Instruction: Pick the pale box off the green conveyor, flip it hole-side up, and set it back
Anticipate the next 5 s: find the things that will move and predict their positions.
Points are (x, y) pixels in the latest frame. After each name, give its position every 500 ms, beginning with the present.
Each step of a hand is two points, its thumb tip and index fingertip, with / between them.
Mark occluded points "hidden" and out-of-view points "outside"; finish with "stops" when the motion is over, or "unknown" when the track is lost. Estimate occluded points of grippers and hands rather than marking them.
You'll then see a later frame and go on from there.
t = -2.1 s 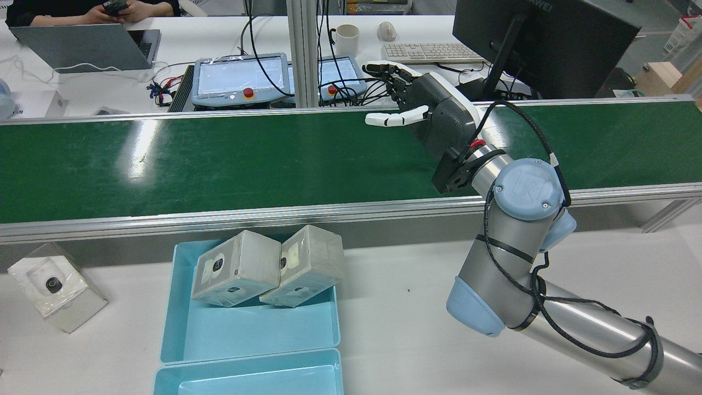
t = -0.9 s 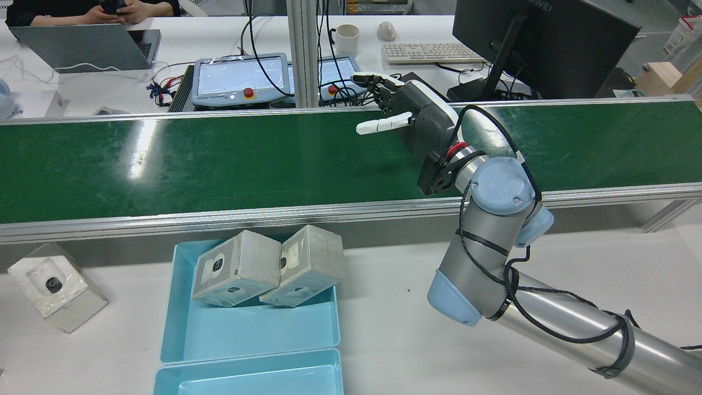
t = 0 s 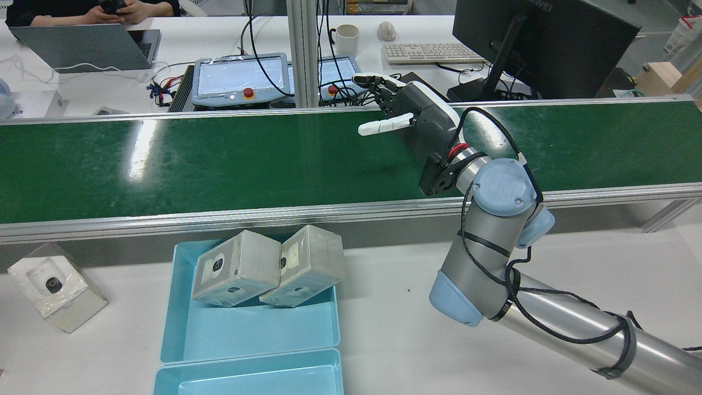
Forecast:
pale taped box with hole: hidden hidden hidden hidden (1, 135) (16, 134) (34, 133) (51, 132) (71, 131) (92, 129) (115, 129)

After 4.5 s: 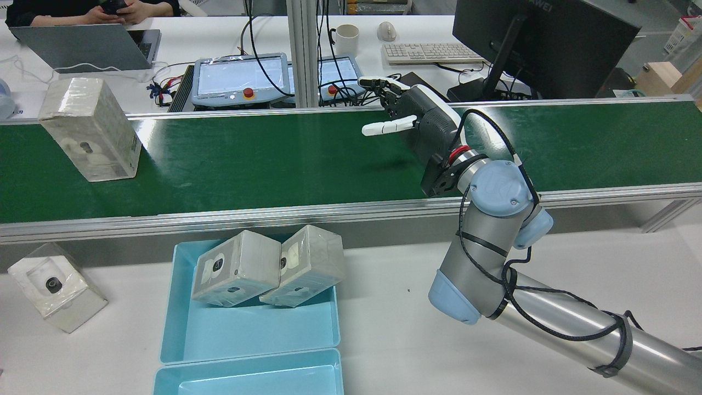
pale taped box with hole: (91, 129) (114, 129) (136, 128) (157, 127) (179, 126) (200, 125) (221, 124) (242, 123) (263, 123) (284, 121) (305, 120)

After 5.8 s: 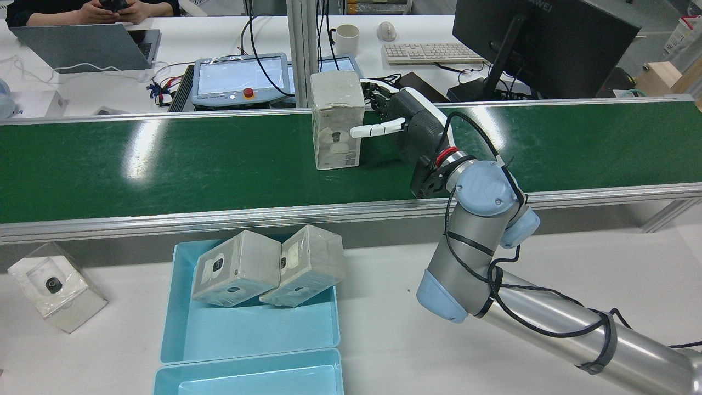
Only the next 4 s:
pale taped box with hole: (337, 120) (351, 118) (343, 122) (284, 115) (220, 120) (177, 145) (157, 167) (84, 163) (100, 154)
five-fingered robot hand: (352, 132)/(350, 84) (344, 133)/(344, 91) (340, 143)/(331, 91) (289, 144)/(272, 75) (233, 153)/(207, 69) (195, 179)/(164, 89) (179, 199)/(155, 115) (184, 195)/(160, 111) (219, 179)/(207, 110)

